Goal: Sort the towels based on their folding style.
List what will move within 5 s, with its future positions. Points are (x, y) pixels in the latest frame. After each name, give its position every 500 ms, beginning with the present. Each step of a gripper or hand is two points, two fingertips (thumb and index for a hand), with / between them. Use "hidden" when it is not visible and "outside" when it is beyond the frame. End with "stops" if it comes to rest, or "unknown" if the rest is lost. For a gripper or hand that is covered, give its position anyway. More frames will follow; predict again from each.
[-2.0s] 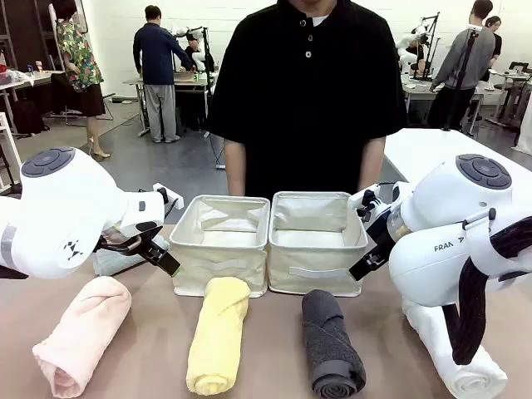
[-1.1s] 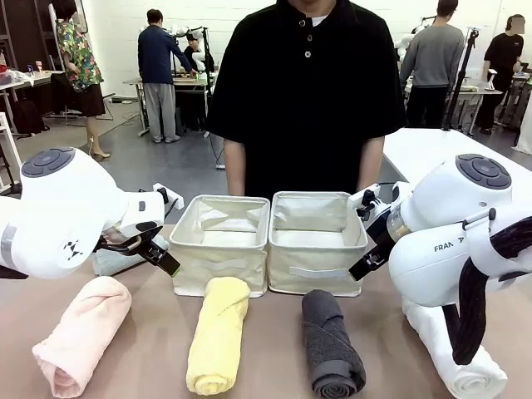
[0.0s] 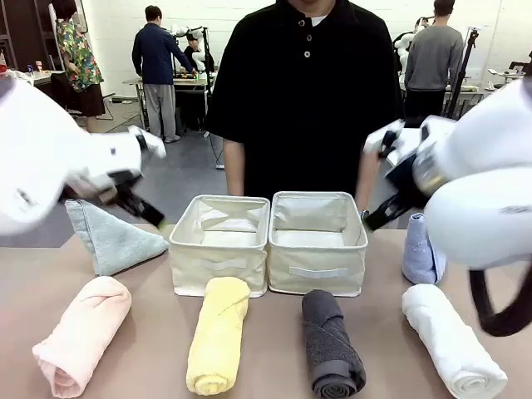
pink rolled towel: (83, 336) (83, 336) (83, 336) (83, 336) (83, 336) (83, 336) (83, 336) (84, 339) (79, 316) (153, 263) (282, 218)
hand on the left: outside outside outside outside outside (249, 198)/(244, 211) (229, 155)/(227, 173) (151, 282)/(99, 295) (109, 311)/(43, 307) (167, 260)/(134, 252) (272, 214)/(289, 222)
robot's left gripper: (164, 229)/(136, 211) (122, 134)/(88, 113) (126, 147)/(92, 127) (87, 69)/(72, 83) (28, 81)/(34, 106) outside outside outside outside outside (18, 136)/(22, 128)
robot's right gripper: (397, 209)/(366, 229) (456, 145)/(414, 175) (453, 150)/(413, 178) (493, 111)/(478, 104) outside outside outside outside stops

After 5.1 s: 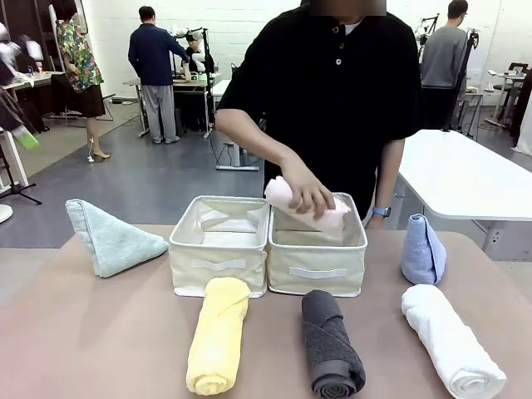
pink rolled towel: (308, 209) (308, 218) (309, 227) stops
dark gray rolled towel: (331, 345) (331, 345) (331, 345) (331, 345) (331, 345) (331, 345) (328, 320) (316, 222) (314, 232) (314, 250) (314, 249)
mint triangular folded towel: (111, 239) (111, 239) (111, 239) (112, 240) (113, 241) (113, 241) (107, 235) (76, 206) (40, 168) (54, 163) (74, 152)
hand on the right: (363, 238)/(367, 251) outside outside outside outside (322, 231)/(345, 249) (301, 290)/(351, 323) (316, 202)/(334, 240) (315, 212)/(307, 235) outside outside
robot's left gripper: (34, 150)/(35, 139) (69, 204)/(68, 194) (75, 214)/(73, 200) (80, 229)/(79, 214) (85, 225)/(85, 223) (85, 225)/(84, 219) (84, 220)/(84, 217) (27, 177)/(31, 174) outside outside (26, 112)/(32, 108)

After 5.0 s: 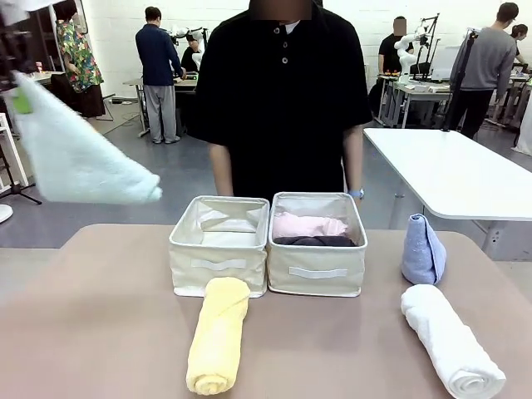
yellow rolled towel: (218, 336) (218, 336) (218, 336) (218, 336) (221, 328) (257, 259) (308, 198) (322, 214) (317, 235) (313, 254) (313, 256)
mint triangular folded towel: (74, 152) (139, 150) (148, 161) hidden (4, 200) (24, 195) (108, 178) (187, 180) (188, 179) (201, 195) (207, 203)
hand on the left: outside outside (280, 174)/(281, 185) (254, 285)/(221, 305) (243, 311)/(199, 339) (266, 237)/(239, 263) (305, 178)/(307, 201) (320, 198)/(336, 216) (315, 221)/(328, 238) (310, 247)/(318, 257) (311, 244)/(319, 256)
robot's left gripper: (26, 112)/(32, 108) (112, 109)/(117, 106) (117, 121)/(122, 118) outside outside outside (92, 142)/(98, 139) (154, 136)/(158, 133) (154, 138)/(159, 135) (171, 156)/(175, 153) (181, 167)/(185, 164)

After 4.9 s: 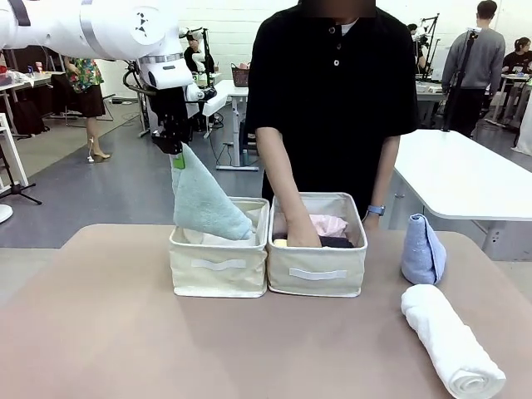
mint triangular folded towel: (206, 202) (212, 209) (211, 226) (209, 242) (208, 243) (207, 242) stops
hand on the left: (310, 247)/(318, 258) (316, 232)/(324, 249) (300, 203)/(303, 217) (283, 177)/(279, 186) outside outside outside outside outside outside outside
hand on the right: (361, 237)/(365, 250) (359, 235)/(363, 248) outside outside outside outside outside outside outside (341, 185)/(342, 195) (379, 213)/(385, 225)
robot's left gripper: (181, 167)/(184, 165) (187, 174)/(190, 171) (188, 199)/(192, 196) (189, 224)/(192, 221) (188, 225)/(195, 219) (182, 223)/(198, 210) (179, 217)/(198, 202) (136, 164)/(161, 147) (111, 172)/(136, 155) (97, 154)/(122, 136) (8, 136)/(31, 116)

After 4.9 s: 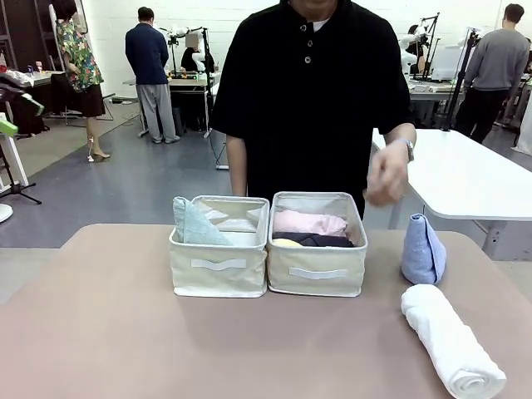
white rolled towel: (452, 342) (452, 342) (453, 344) (450, 314) (392, 219) (317, 196) (314, 211) (313, 221) stops
hand on the right: (369, 187)/(366, 198) (416, 318)/(462, 332) (418, 342)/(488, 355) (415, 306)/(487, 317) (370, 198)/(418, 223) (312, 195)/(323, 214) (294, 204)/(314, 224) (288, 217)/(309, 234) (302, 186)/(313, 195) outside outside
robot's left gripper: (18, 134)/(42, 114) outside/(13, 108) outside/(3, 104) stops
robot's right gripper: outside outside outside (527, 197)/outside outside outside outside outside/(520, 191) (530, 189)/(507, 194) outside/(508, 194) (491, 186)/(448, 180)

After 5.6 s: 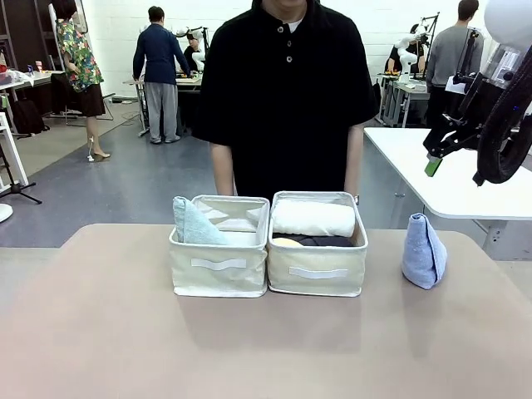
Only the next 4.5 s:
robot's right gripper: (491, 186)/(448, 180) (476, 184)/(430, 176) (492, 182)/(448, 176) (485, 182)/(439, 174) (459, 197)/(412, 192) (445, 212)/(402, 205) (445, 212)/(403, 206) (439, 233)/(399, 225) (419, 243)/(412, 242) (422, 240)/(410, 238)

